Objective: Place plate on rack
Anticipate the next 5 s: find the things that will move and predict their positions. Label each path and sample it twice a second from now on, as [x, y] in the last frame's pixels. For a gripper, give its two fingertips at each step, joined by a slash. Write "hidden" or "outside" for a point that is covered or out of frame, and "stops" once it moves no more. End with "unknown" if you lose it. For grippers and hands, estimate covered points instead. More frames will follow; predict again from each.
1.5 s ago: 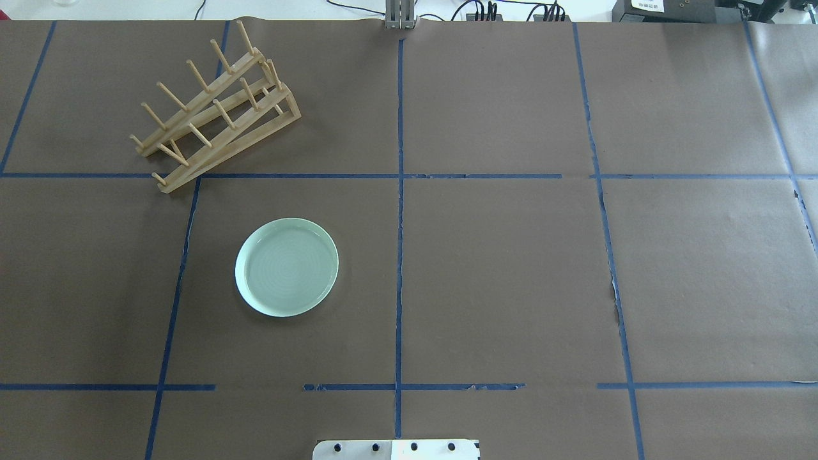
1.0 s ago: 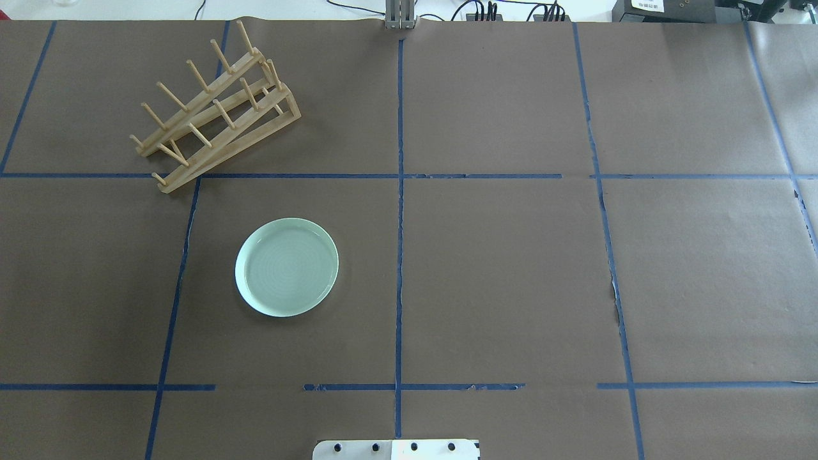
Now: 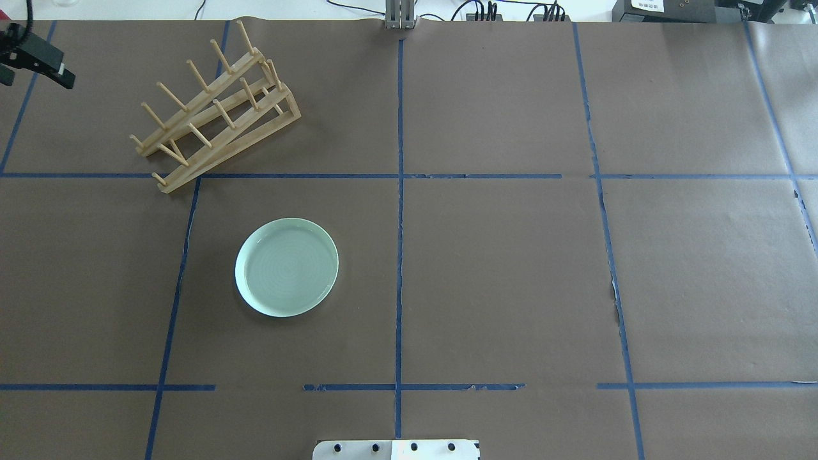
pale green plate: [288, 267] [288, 267] [288, 267] [288, 267] [288, 267] [288, 267] [288, 267] [288, 267] [278, 257] [254, 231] [230, 204]
robot's left gripper: [15, 81]/[71, 85] [146, 124]/[201, 129] [193, 161]/[247, 165] [253, 216]/[305, 215] [290, 245]/[340, 243] [306, 262]/[353, 260] [310, 265]/[352, 263] [316, 268]/[348, 267] [327, 268]/[340, 268] [330, 266]/[332, 265] [292, 214]/[294, 213]

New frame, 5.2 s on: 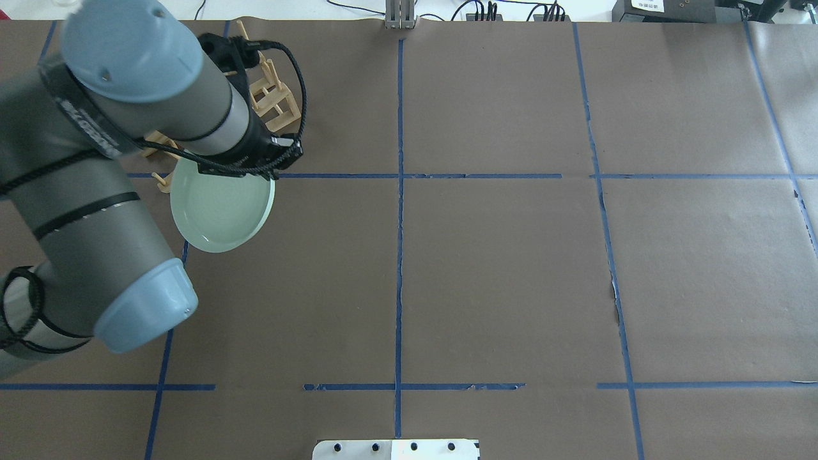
pale green plate: [222, 195] [209, 112] [206, 42] [213, 14] [216, 4] [222, 1] [227, 1] [229, 6] [236, 23] [244, 40] [245, 49]
robot's left gripper: [272, 176]/[274, 175] [229, 47]/[231, 47] outside outside outside outside outside outside outside [234, 7]/[234, 6] [233, 14]/[233, 13]

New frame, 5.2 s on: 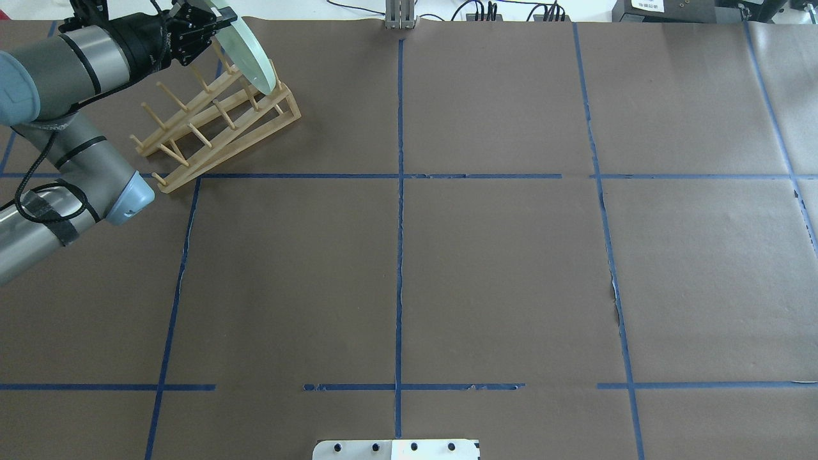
robot's left gripper: [232, 15]/[233, 14] [229, 25]/[233, 5] [219, 34]/outside [190, 26]/outside [108, 38]/[141, 22] [17, 68]/[66, 72] outside/[9, 103] outside outside outside outside

